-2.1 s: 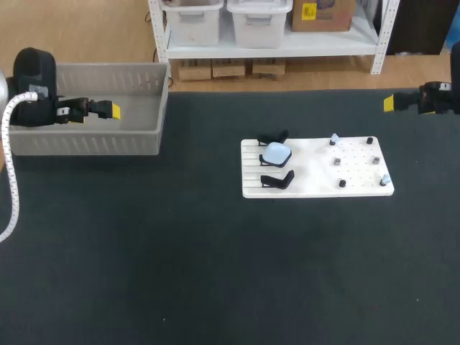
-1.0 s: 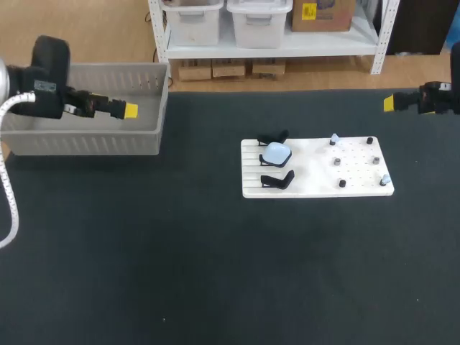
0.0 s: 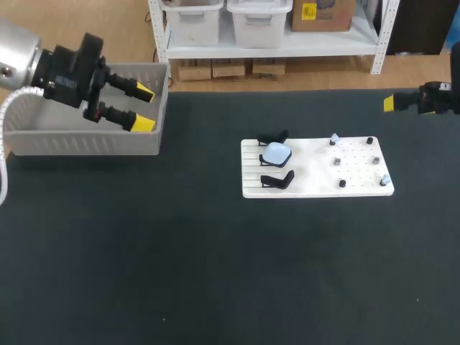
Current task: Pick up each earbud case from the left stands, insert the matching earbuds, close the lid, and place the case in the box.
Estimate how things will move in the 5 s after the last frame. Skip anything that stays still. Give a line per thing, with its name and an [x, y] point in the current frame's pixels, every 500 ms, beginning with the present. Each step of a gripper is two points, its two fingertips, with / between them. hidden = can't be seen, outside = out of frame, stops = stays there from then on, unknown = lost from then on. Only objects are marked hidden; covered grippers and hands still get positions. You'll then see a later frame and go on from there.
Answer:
robot's left gripper: [152, 98]/[152, 124] [176, 110]/[172, 138] [214, 110]/[209, 137] [238, 125]/[234, 151] [250, 139]/[247, 162] [256, 146]/[254, 166] [264, 143]/[261, 162] [269, 145]/[267, 160] [272, 148]/[271, 162] [272, 151]/[271, 162] [273, 153]/[272, 160]

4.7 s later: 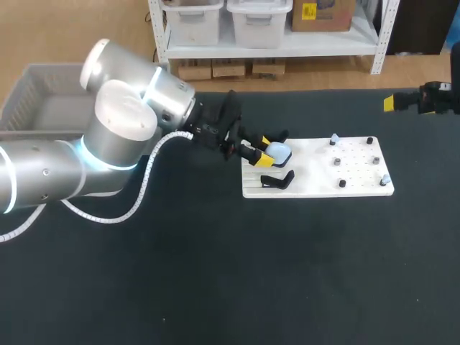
light blue earbud case: [277, 153] [275, 140] [272, 126] [271, 119] [272, 121] stops
robot's left gripper: [273, 151]/[272, 161] [273, 152]/[273, 159] [270, 127]/[269, 135] [269, 116]/[267, 125] [272, 122]/[270, 130] [268, 122]/[267, 130] stops
robot's right gripper: [386, 107]/[418, 109] [386, 107]/[418, 109] [386, 107]/[418, 109] [386, 107]/[418, 109] [386, 107]/[418, 109] [386, 107]/[418, 109] [380, 109]/[412, 108] [347, 126]/[376, 113] [305, 136]/[334, 120] [278, 135]/[308, 121] [272, 135]/[302, 122]

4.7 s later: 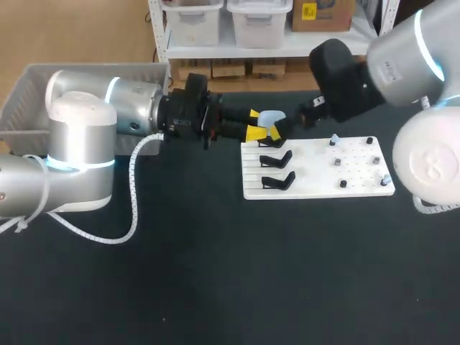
robot's right gripper: [274, 135]/[304, 121] [271, 133]/[302, 121] [273, 128]/[304, 118] [275, 119]/[308, 110] [286, 103]/[319, 87] [349, 129]/[382, 103] [378, 149]/[416, 125] [381, 174]/[417, 150] [378, 179]/[404, 161] [379, 184]/[396, 172] [380, 183]/[396, 174]

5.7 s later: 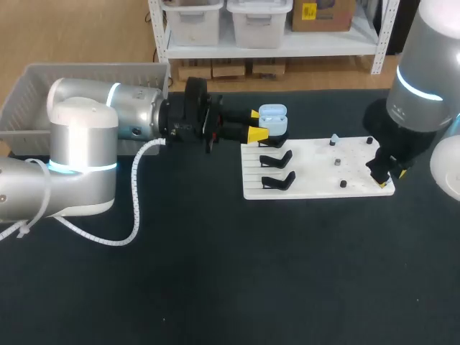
light blue earbud: [387, 180] [387, 180] [387, 180] [387, 177] [367, 156] [340, 132] [336, 130] [321, 119] [303, 112] [289, 107] [286, 106]
robot's right gripper: [381, 184]/[395, 176] [382, 184]/[393, 177] [383, 183]/[392, 178] [382, 179]/[388, 175] [372, 165]/[379, 161] [336, 134]/[346, 132] [331, 132]/[341, 131] [316, 119]/[326, 119] [295, 109]/[304, 111] [286, 106]/[295, 108] [284, 106]/[293, 108]

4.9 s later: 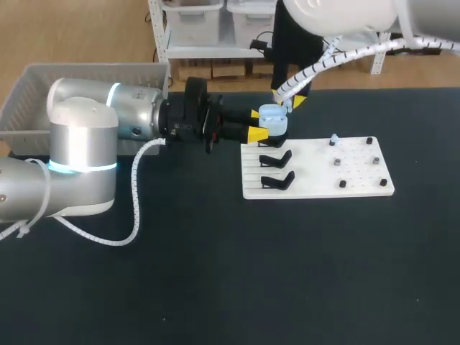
light blue earbud: [287, 106] [278, 108] [277, 110] [277, 111] [278, 112] [278, 114] stops
robot's right gripper: [285, 105]/[294, 107] [278, 107]/[286, 110] [276, 109]/[284, 112] [276, 111]/[284, 114] [277, 111]/[285, 114] [276, 113]/[285, 116] [279, 94]/[299, 102] [312, 85]/[343, 97] [326, 109]/[358, 122] [332, 125]/[353, 132] [332, 135]/[351, 141]

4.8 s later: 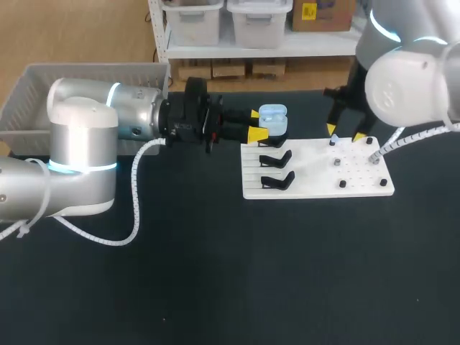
light blue earbud: [334, 139] [334, 139] [334, 139] [334, 139] [334, 139] [335, 137] [336, 126] [333, 96] [305, 99] [282, 105] [277, 105]
robot's right gripper: [333, 134]/[353, 140] [331, 137]/[348, 142] [329, 139]/[343, 144] [330, 138]/[342, 142] [332, 140]/[341, 143] [333, 141]/[340, 143] [334, 127]/[342, 129] [330, 97]/[338, 99] [302, 99]/[312, 99] [275, 109]/[284, 108] [274, 107]/[283, 106]

